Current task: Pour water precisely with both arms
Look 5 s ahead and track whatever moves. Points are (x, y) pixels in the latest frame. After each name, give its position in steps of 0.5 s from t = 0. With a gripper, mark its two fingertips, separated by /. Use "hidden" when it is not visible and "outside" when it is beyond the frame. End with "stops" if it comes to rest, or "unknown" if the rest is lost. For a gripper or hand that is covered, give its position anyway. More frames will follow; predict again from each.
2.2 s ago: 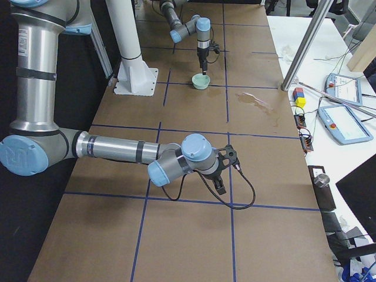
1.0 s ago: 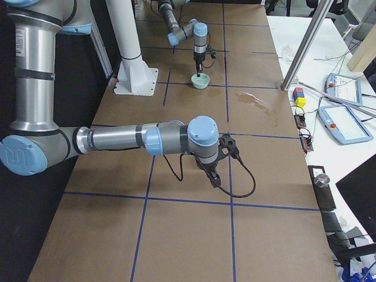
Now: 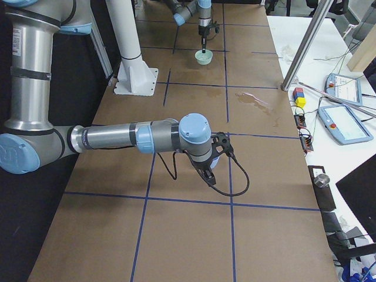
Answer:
light green bowl: (204, 57) (205, 47) (205, 41) (205, 36) stops
robot's left gripper: (206, 52)/(206, 52) (210, 40)/(210, 40) (211, 33)/(211, 33) (209, 33)/(209, 33) (207, 32)/(207, 32) (208, 30)/(207, 31) (215, 18)/(214, 21) (220, 5)/(219, 9) outside/(218, 1) outside outside
robot's right gripper: (200, 162)/(209, 181) (199, 161)/(208, 180) (197, 161)/(207, 180) (196, 161)/(206, 180) (196, 161)/(205, 181) (196, 161)/(205, 181) (196, 162)/(205, 181) (195, 165)/(203, 184) (193, 168)/(200, 187) (190, 172)/(197, 191) (189, 174)/(196, 193)

